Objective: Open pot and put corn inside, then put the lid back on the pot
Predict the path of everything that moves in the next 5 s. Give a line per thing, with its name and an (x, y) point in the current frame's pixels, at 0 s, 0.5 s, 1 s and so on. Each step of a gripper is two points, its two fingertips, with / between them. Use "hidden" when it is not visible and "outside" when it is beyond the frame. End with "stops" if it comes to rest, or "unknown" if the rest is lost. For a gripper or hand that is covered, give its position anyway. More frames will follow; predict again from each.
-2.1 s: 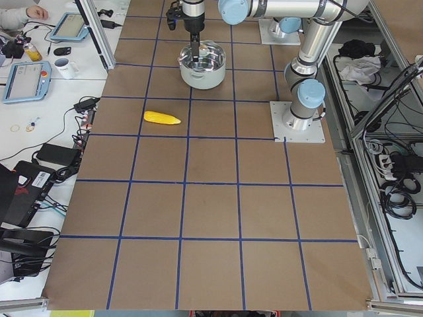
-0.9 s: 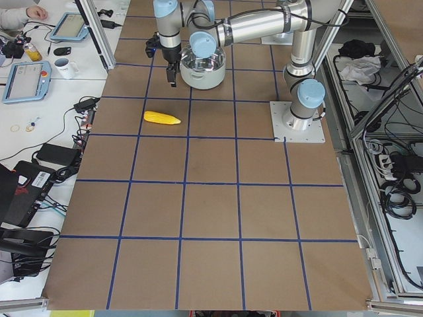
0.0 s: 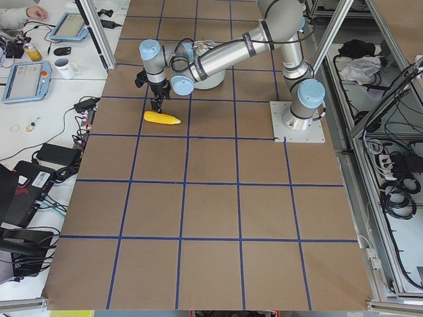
yellow corn cob: (161, 118) (162, 118) (162, 117) (161, 116) (161, 110) (167, 95) (173, 81) (182, 66) (195, 51) (202, 46) (204, 52)
robot's left gripper: (161, 114)/(168, 101) (160, 120)/(167, 107) (162, 124)/(169, 111) (164, 124)/(169, 115) (163, 118)/(166, 113) (167, 104)/(170, 99) (177, 88)/(179, 84) (186, 70)/(186, 66) (197, 52)/(198, 48) (209, 53)/(210, 49) (208, 58)/(209, 54)
robot's right gripper: outside (197, 34)/(201, 24) (198, 52)/(202, 42) (199, 53)/(202, 45) (200, 52)/(202, 46) (198, 48)/(200, 43) (196, 18)/(198, 13) outside stops

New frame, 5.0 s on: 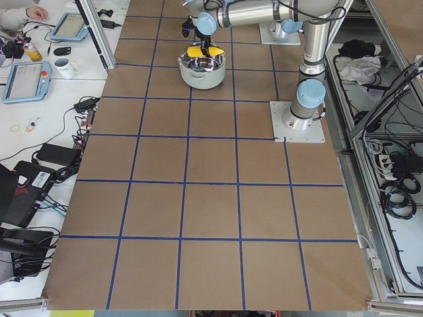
yellow corn cob: (204, 52) (203, 55) (201, 58) (201, 63) stops
robot's left gripper: (208, 58)/(209, 54) (206, 61)/(207, 58) (204, 65)/(206, 59) (203, 62)/(206, 51) (190, 61)/(193, 49) (180, 64)/(183, 52) (182, 61)/(185, 49) stops
robot's right gripper: outside outside outside outside outside outside (199, 22)/(201, 17) (200, 45)/(202, 40) (201, 48)/(203, 43) stops

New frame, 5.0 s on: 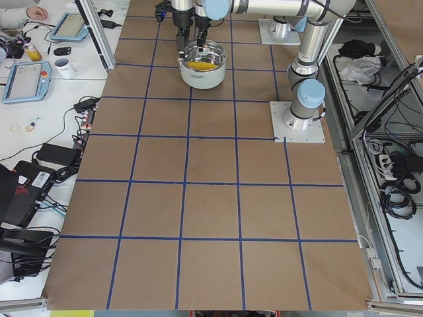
robot's left gripper: (183, 59)/(186, 47) (183, 59)/(186, 47) (184, 60)/(187, 48) (184, 61)/(187, 49) (184, 61)/(187, 49) (185, 61)/(188, 49) (185, 61)/(188, 49) (186, 58)/(187, 45) (188, 56)/(189, 43) (191, 56)/(191, 43) (195, 55)/(196, 42)
robot's right gripper: (200, 51)/(202, 46) (200, 52)/(202, 46) (200, 52)/(202, 46) (200, 52)/(202, 46) (199, 51)/(201, 45) (193, 35)/(198, 26) outside outside stops

